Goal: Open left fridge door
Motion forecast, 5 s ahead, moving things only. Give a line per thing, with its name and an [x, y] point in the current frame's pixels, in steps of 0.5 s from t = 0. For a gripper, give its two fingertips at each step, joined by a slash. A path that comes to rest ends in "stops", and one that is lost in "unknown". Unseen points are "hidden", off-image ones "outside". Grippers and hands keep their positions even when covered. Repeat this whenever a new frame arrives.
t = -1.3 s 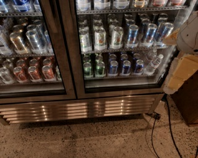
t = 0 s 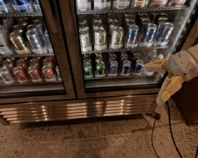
robot gripper: [144, 67]/[158, 103] [139, 67]/[158, 103] [136, 67]/[156, 101] [137, 47]/[160, 82] [137, 38]/[159, 74] [131, 42]/[156, 74] [129, 41]/[153, 71] [128, 39]/[151, 68] [128, 39]/[149, 68] [123, 41]/[141, 70] [115, 43]/[133, 72]

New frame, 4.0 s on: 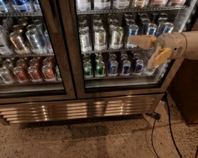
steel-framed glass fridge door: [31, 49] [31, 49] [31, 49] [31, 49] [31, 49] [31, 49] [31, 49] [31, 49] [31, 49] [41, 48] [53, 46]
robot gripper: [128, 39]/[149, 68] [123, 41]/[141, 70] [115, 43]/[133, 72] [108, 40]/[127, 73] [105, 26]/[125, 70] [102, 18]/[124, 68] [102, 18]/[124, 67] [102, 22]/[124, 64] [104, 24]/[123, 61] stops

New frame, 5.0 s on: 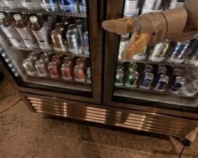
robot gripper: [103, 25]/[123, 60] [103, 25]/[123, 60] [104, 25]/[121, 61] [105, 25]/[116, 62] [107, 26]/[110, 62] [105, 25]/[107, 60] [100, 18]/[100, 52] [92, 7]/[89, 42] [92, 9]/[88, 42] [94, 16]/[90, 47] [95, 19]/[89, 49]

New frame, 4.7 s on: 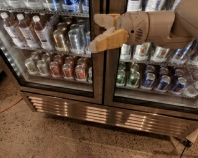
steel-framed glass fridge door: [54, 46] [54, 46] [54, 46] [54, 46] [54, 46] [54, 46] [54, 46] [54, 46] [67, 44] stops
robot gripper: [95, 18]/[91, 49] [96, 19]/[89, 49] [97, 19]/[87, 48] [98, 19]/[86, 46] [101, 16]/[84, 41] [103, 13]/[83, 35] [104, 14]/[82, 34] [104, 16]/[83, 36] [110, 17]/[85, 35] [109, 17]/[84, 33] [105, 18]/[88, 29]

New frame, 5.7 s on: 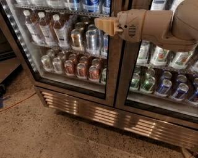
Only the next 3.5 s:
steel-framed glass fridge door: [67, 44] [67, 44] [65, 43] [60, 42] [46, 50] [26, 62] [37, 48] [43, 49]
robot gripper: [97, 21]/[95, 23] [97, 21]/[95, 23] [95, 21]/[93, 23] [93, 21]/[91, 24] [91, 22]/[89, 24] [90, 23]/[88, 25] stops

